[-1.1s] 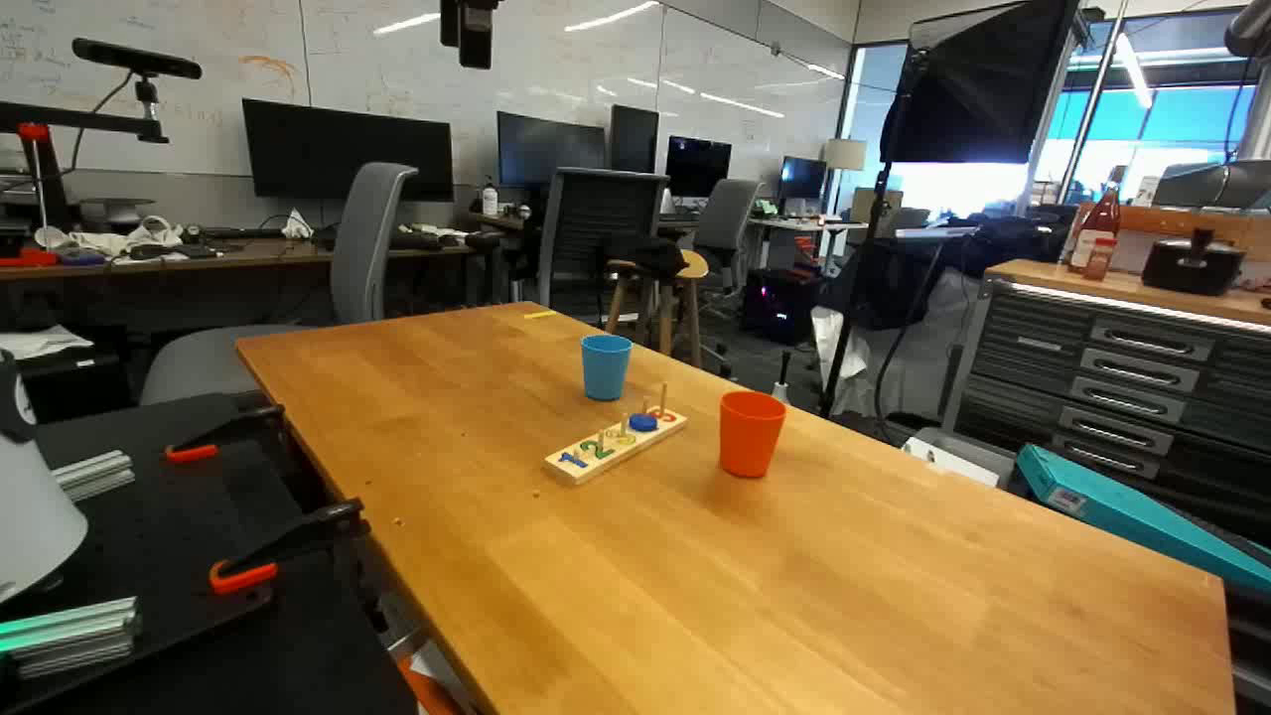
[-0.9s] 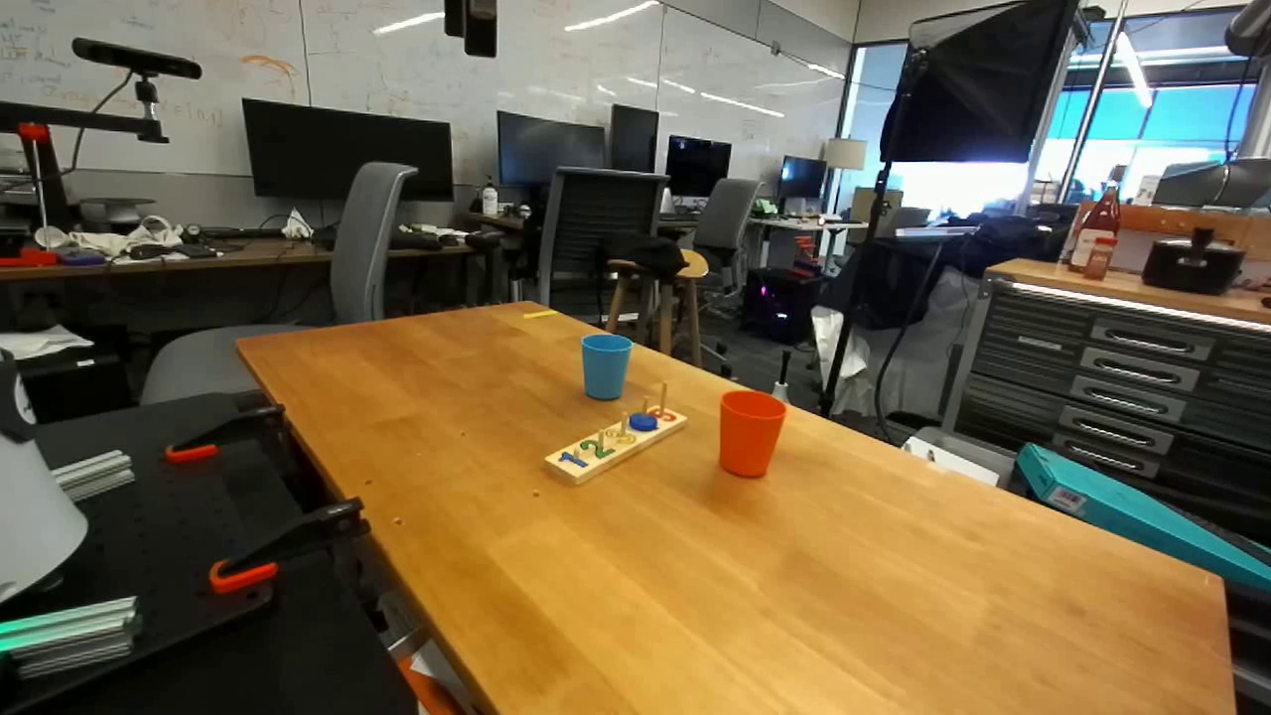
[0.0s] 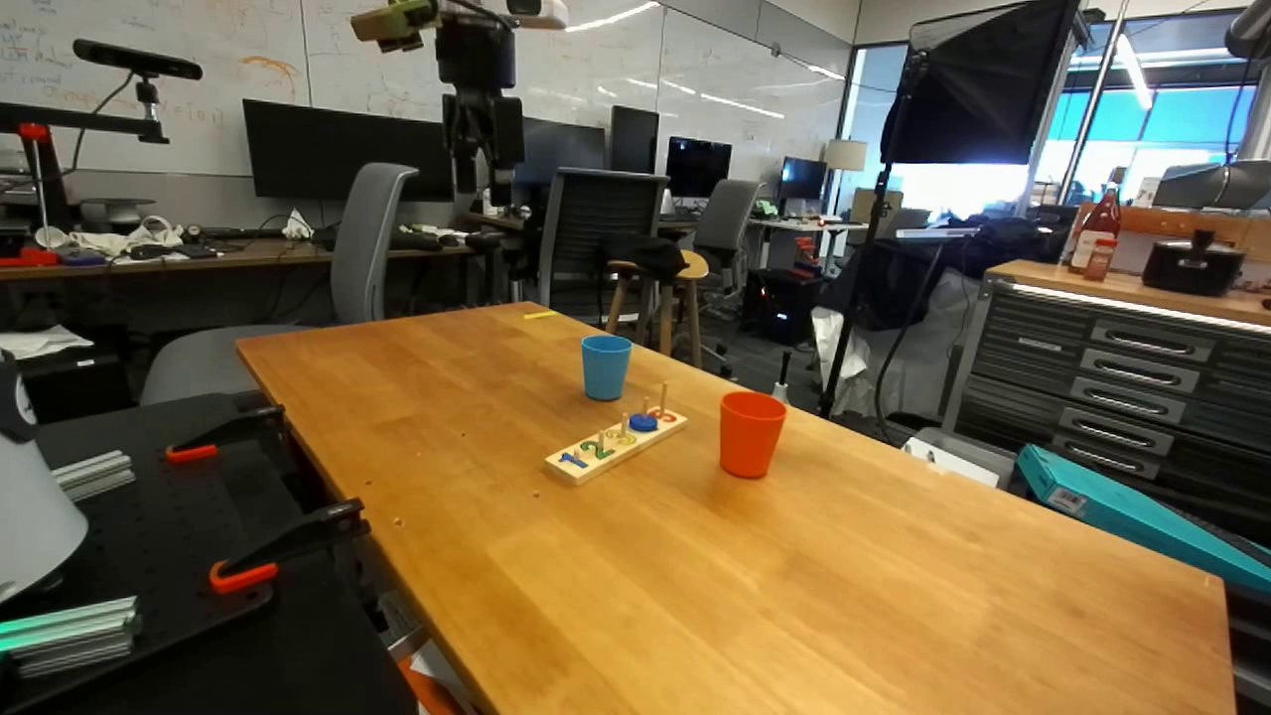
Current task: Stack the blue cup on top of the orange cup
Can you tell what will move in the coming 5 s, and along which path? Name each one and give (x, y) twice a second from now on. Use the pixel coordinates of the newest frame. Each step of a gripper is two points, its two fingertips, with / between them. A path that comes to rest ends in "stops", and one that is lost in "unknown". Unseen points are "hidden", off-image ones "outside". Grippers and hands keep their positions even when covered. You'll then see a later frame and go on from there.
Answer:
blue plastic cup: (606, 367) (606, 367) (606, 367) (606, 367) (609, 369) (631, 355) (679, 304) (736, 292) (760, 333) (765, 366) (762, 385)
gripper: (502, 206)/(469, 195) (557, 271)/(524, 267) (612, 319)/(580, 314) (610, 348)/(580, 341) (606, 365)/(590, 361) (620, 361)/(619, 361) (668, 290)/(666, 290) (732, 284)/(730, 284) (752, 332)/(750, 332) (759, 363)/(757, 363) (750, 377)/(748, 377)

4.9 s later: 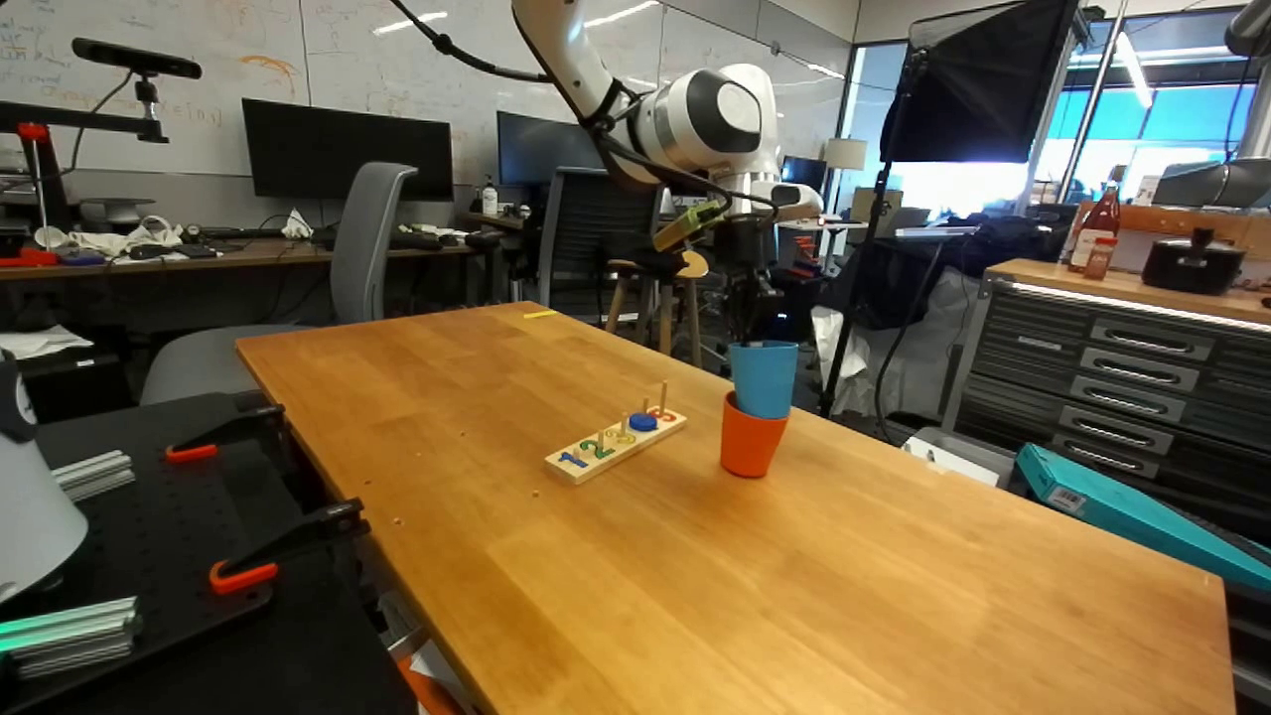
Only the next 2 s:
blue plastic cup: (763, 379) (761, 399) (759, 419) stops
gripper: (754, 375)/(752, 374) (731, 380)/(724, 380) (704, 351)/(674, 345) (664, 251)/(617, 245) (632, 194)/(580, 189)

